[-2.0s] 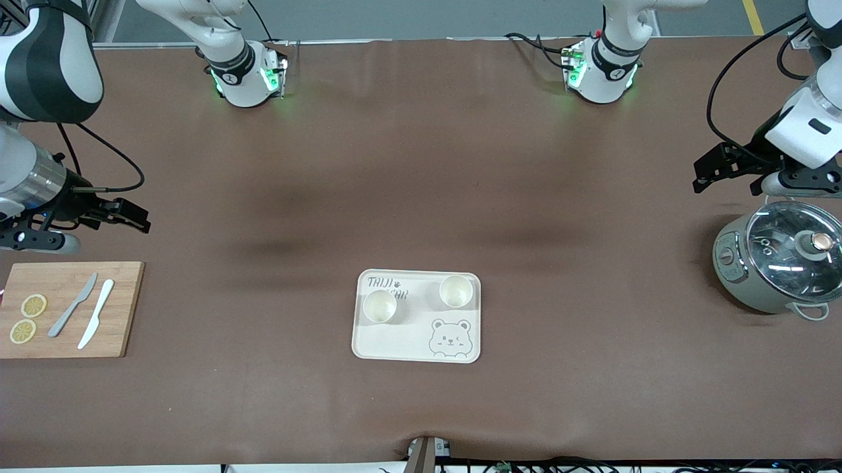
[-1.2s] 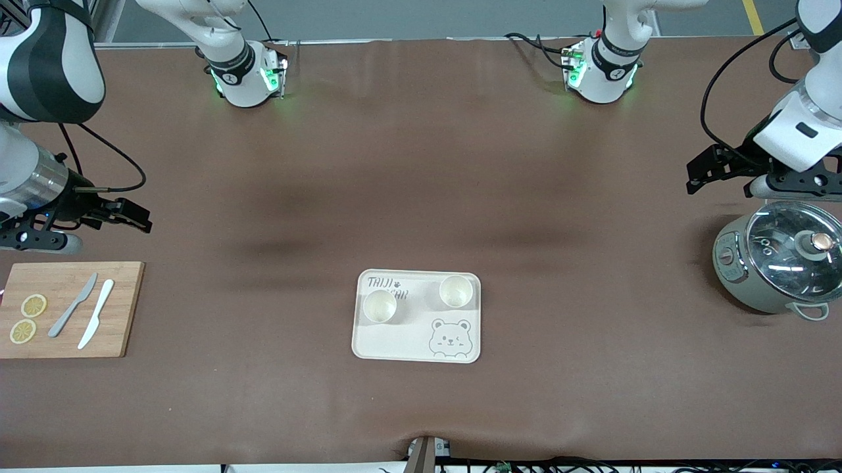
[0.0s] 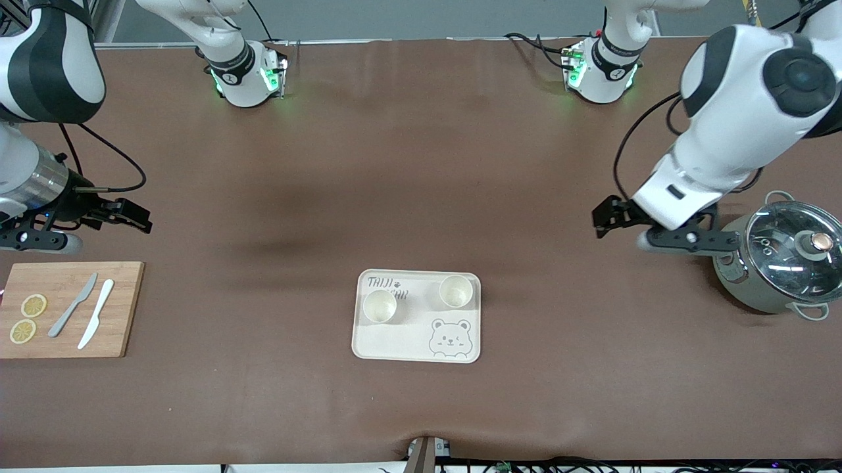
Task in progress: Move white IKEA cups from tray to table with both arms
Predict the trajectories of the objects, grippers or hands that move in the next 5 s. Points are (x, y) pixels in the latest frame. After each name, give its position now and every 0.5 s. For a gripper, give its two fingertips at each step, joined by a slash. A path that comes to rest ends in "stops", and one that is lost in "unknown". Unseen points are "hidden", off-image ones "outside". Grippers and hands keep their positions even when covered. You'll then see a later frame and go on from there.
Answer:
robot's left gripper: (599, 234)/(649, 237) (515, 249)/(562, 252) (473, 266)/(515, 270) (459, 278)/(499, 282) (454, 290)/(494, 294) (458, 292)/(497, 296) (457, 293)/(494, 297) (458, 293)/(495, 297) (464, 295)/(489, 298) (473, 297)/(475, 297) (474, 297)/(476, 297)

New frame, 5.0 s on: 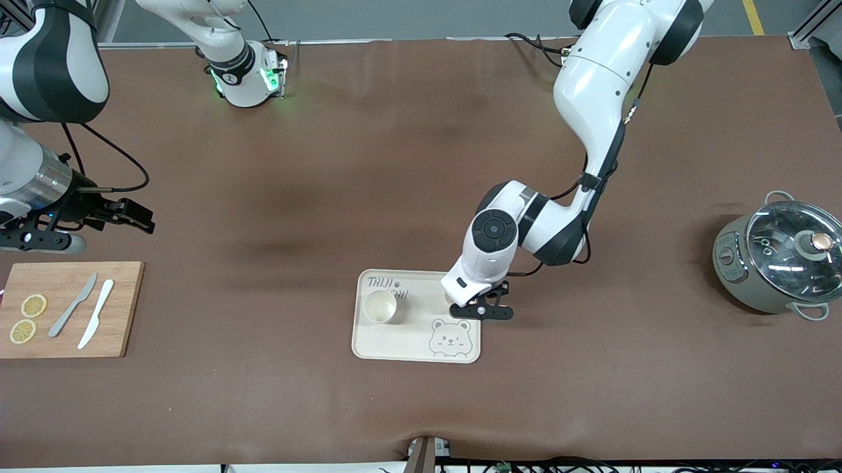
white cup: (455, 290) (463, 289) (506, 276) (537, 250) (582, 230) (597, 229) (607, 227) (616, 224) (624, 221) stops
robot's left gripper: (474, 297)/(476, 297) (479, 295)/(481, 295) (522, 277)/(524, 277) (552, 252)/(555, 252) (598, 235)/(600, 235) (614, 234)/(616, 234) (621, 233)/(623, 234) (630, 229)/(632, 230) (638, 226)/(640, 227) stops
robot's right gripper: (106, 226)/(152, 229) (106, 226)/(152, 229) (108, 227)/(154, 229) (184, 224)/(228, 233) (277, 246)/(316, 261) (316, 264)/(351, 283) (323, 281)/(356, 299) (335, 286)/(367, 304) (341, 285)/(372, 302) (344, 288)/(375, 305) (348, 289)/(379, 305)

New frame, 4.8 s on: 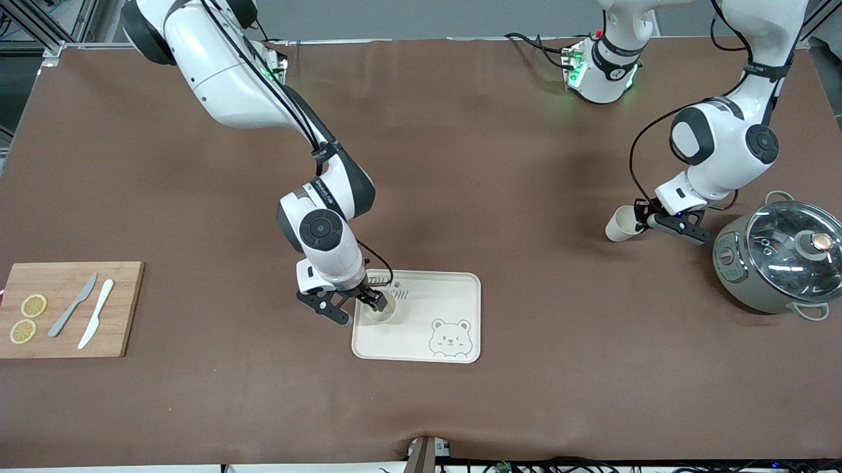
white cup: (380, 306) (379, 305) (378, 304) (377, 304) (375, 304) (375, 303) (375, 297) (343, 277) (265, 260) (201, 263) (188, 264)
robot's left gripper: (638, 229)/(639, 230) (641, 229)/(643, 230) (641, 230)/(642, 230) (633, 228)/(646, 234) (630, 227)/(653, 236) (627, 223)/(660, 237) (629, 225)/(661, 238) (634, 226)/(668, 239) (640, 216)/(675, 230) (661, 204)/(701, 218) (696, 198)/(741, 209)
robot's right gripper: (345, 289)/(376, 306) (350, 289)/(380, 305) (354, 293)/(377, 305) (361, 297)/(372, 302) (366, 300)/(367, 300) (366, 300)/(368, 300) (367, 294)/(368, 294) (346, 272)/(347, 273) (246, 257)/(248, 257) (165, 255)/(167, 255) (175, 266)/(177, 266)

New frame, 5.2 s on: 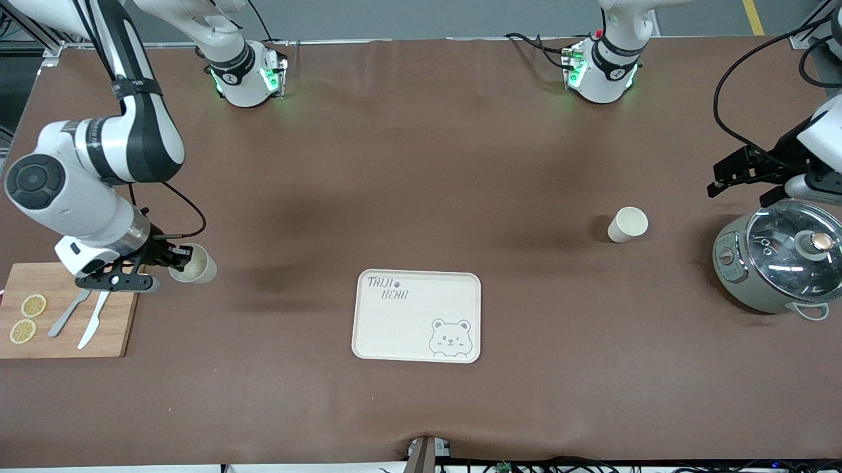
white cup: (193, 264) (209, 265) (211, 273) (216, 278) (221, 282) stops
robot's left gripper: (710, 194)/(758, 203) (719, 183)/(771, 188) (709, 189)/(761, 193) (710, 183)/(767, 186) (708, 182)/(765, 185) (715, 179)/(774, 180) (696, 186)/(753, 190) (687, 186)/(743, 191) (688, 186)/(744, 191) (690, 191)/(747, 196) (693, 193)/(750, 198)
robot's right gripper: (180, 266)/(181, 267) (197, 268)/(199, 268) (196, 275)/(198, 275) (209, 285)/(210, 285) (213, 288)/(214, 288) (214, 289)/(216, 289) (206, 289)/(222, 289) (193, 286)/(228, 287) (154, 262)/(194, 264) (87, 219)/(138, 222) (36, 197)/(93, 199)

